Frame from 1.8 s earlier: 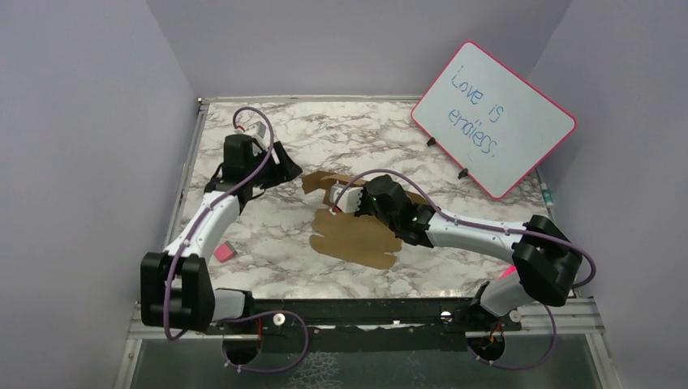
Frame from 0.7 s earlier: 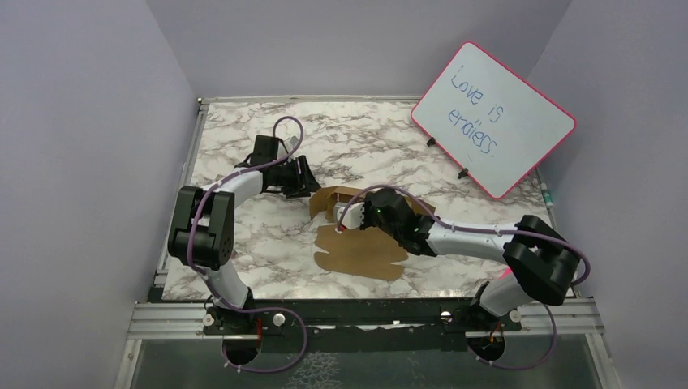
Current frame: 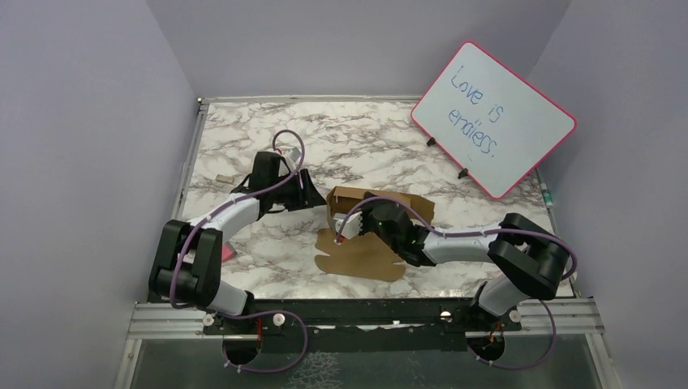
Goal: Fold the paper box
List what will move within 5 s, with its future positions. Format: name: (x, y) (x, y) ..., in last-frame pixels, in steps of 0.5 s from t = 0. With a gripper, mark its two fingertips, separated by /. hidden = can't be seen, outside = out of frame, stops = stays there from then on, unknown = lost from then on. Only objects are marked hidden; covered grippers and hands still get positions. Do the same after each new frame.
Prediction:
robot's left gripper: (315, 204)/(325, 201) (317, 209)/(328, 208) (318, 207)/(330, 209) (323, 204)/(334, 208) (327, 203)/(336, 207) (329, 200)/(337, 203) (326, 196)/(338, 198) (325, 196)/(334, 197) (321, 198)/(332, 197) (318, 199)/(333, 197) (311, 201)/(333, 199)

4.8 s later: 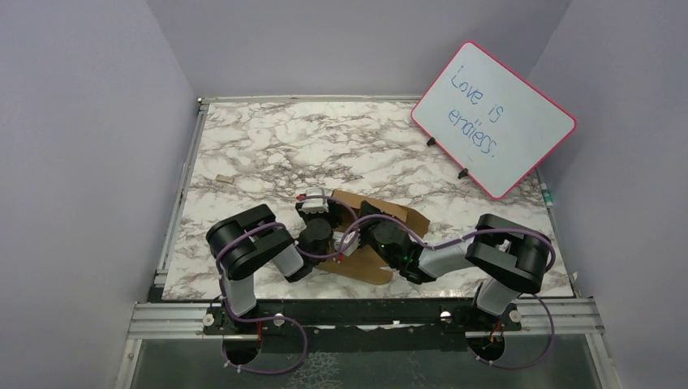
brown cardboard box: (365, 234) (364, 235) (360, 235) (355, 235) (352, 236) (353, 236) (351, 236) (343, 233) (345, 232) (344, 228) (340, 217)
robot's left gripper: (316, 200)/(334, 198) (304, 206)/(329, 205) (291, 208)/(314, 203) (292, 203)/(321, 198) (300, 199)/(326, 196) (313, 198)/(335, 196) (318, 204)/(336, 203) (300, 204)/(324, 201) (316, 213)/(340, 216) (338, 230)/(362, 240) (347, 222)/(371, 234)
robot's right gripper: (361, 202)/(361, 202) (359, 203)/(360, 202) (358, 208)/(358, 199) (357, 220)/(366, 197) (371, 215)/(395, 204) (381, 213)/(400, 211) (374, 210)/(387, 210) (367, 200)/(382, 197) (397, 197)/(416, 194) (401, 202)/(411, 200) (398, 204)/(398, 204)

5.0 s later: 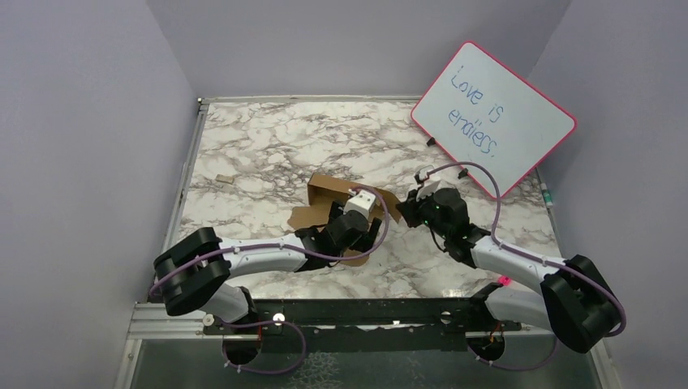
brown cardboard box: (340, 217) (335, 213) (331, 211) (330, 212) (327, 215) (325, 215) (323, 215) (318, 214) (313, 214) stops
robot's left gripper: (347, 222)/(372, 234) (353, 211)/(379, 224) (351, 211)/(373, 224) (348, 207)/(364, 215) (337, 207)/(355, 214) (336, 212)/(354, 218) (334, 213)/(350, 218) (335, 213)/(350, 216) (337, 215)/(351, 219) (334, 209)/(351, 213) (316, 226)/(331, 228)
robot's right gripper: (398, 204)/(398, 204) (393, 208)/(393, 208) (391, 209)/(391, 209) (390, 209)/(390, 209) (388, 211)/(388, 211) (391, 205)/(397, 201) (382, 205)/(391, 200) (367, 215)/(374, 210) (360, 214)/(366, 208) (358, 216)/(364, 210) (361, 225)/(367, 218)

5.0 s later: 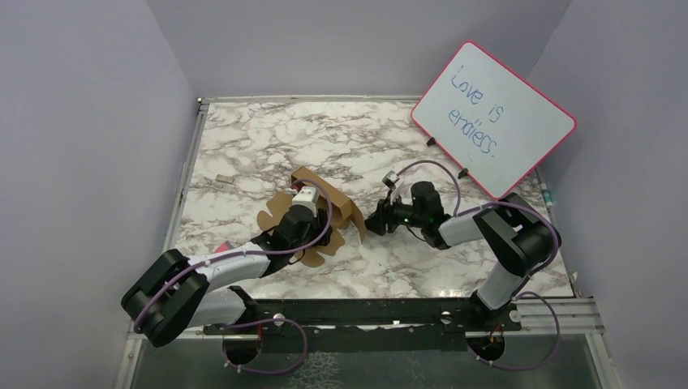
brown cardboard box: (311, 214) (309, 214) (307, 214) (301, 212) (303, 213) (304, 215) (304, 216) (304, 217) (304, 220) (300, 225) (298, 218)
robot's left gripper: (316, 226)/(331, 228) (321, 230)/(335, 232) (326, 237)/(338, 238) (315, 224)/(329, 225) (299, 197)/(311, 191) (299, 188)/(305, 181) (305, 180)/(306, 179) (307, 184)/(307, 184) (309, 190)/(309, 190) (310, 195)/(310, 195) (305, 191)/(305, 191)
robot's right gripper: (361, 225)/(367, 218) (354, 228)/(360, 221) (348, 227)/(354, 218) (346, 227)/(352, 218) (344, 228)/(350, 218) (343, 228)/(350, 218) (340, 229)/(348, 218) (336, 230)/(346, 218) (333, 225)/(346, 213) (324, 236)/(340, 223) (326, 225)/(345, 213)

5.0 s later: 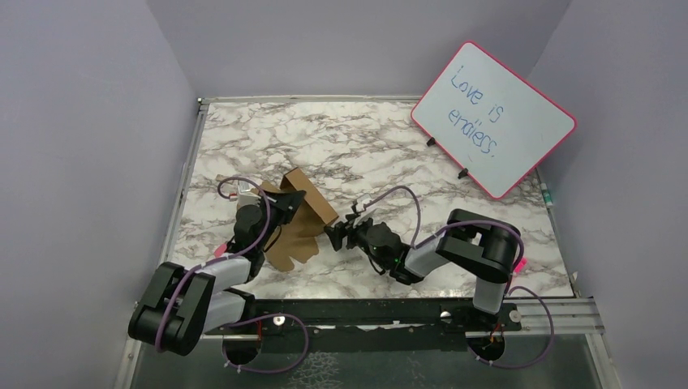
brown cardboard box: (298, 218) (302, 221) (302, 226) (306, 231) (313, 236) (318, 241) (326, 245) (336, 251) stops
robot's left gripper: (305, 191)/(305, 191) (304, 192)/(304, 192) (304, 197)/(304, 197) (307, 199)/(307, 199) (314, 205)/(314, 205) (318, 211)/(318, 211) (317, 216)/(319, 212) (299, 221)/(313, 214) (298, 199)/(322, 198) (329, 205)/(347, 207) (338, 211)/(350, 212)
robot's right gripper: (326, 225)/(345, 214) (333, 223)/(349, 213) (324, 234)/(337, 224) (323, 231)/(339, 221) (332, 220)/(350, 212) (340, 232)/(354, 225) (353, 227)/(361, 223) (353, 219)/(359, 216) stops

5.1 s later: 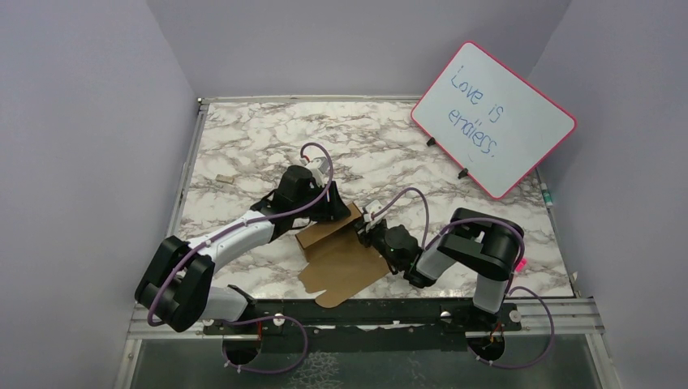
brown cardboard box: (341, 254) (343, 253) (346, 251) (347, 251) (349, 250) (351, 250) (351, 250) (349, 243) (342, 232) (335, 234) (330, 235)
robot's left gripper: (338, 211)/(350, 212) (341, 213)/(352, 213) (342, 214)/(352, 213) (331, 209)/(349, 209) (320, 198)/(342, 204) (332, 217)/(353, 229) (334, 216)/(349, 226) (334, 214)/(337, 216) (320, 203)/(320, 204) (308, 219)/(309, 219) (306, 210)/(321, 209)
robot's right gripper: (350, 218)/(356, 213) (355, 213)/(358, 210) (356, 208)/(359, 207) (352, 209)/(362, 204) (361, 212)/(384, 203) (391, 218)/(418, 215) (408, 222)/(434, 222) (408, 224)/(435, 223) (404, 213)/(431, 208) (374, 208)/(404, 198) (346, 204)/(376, 192)

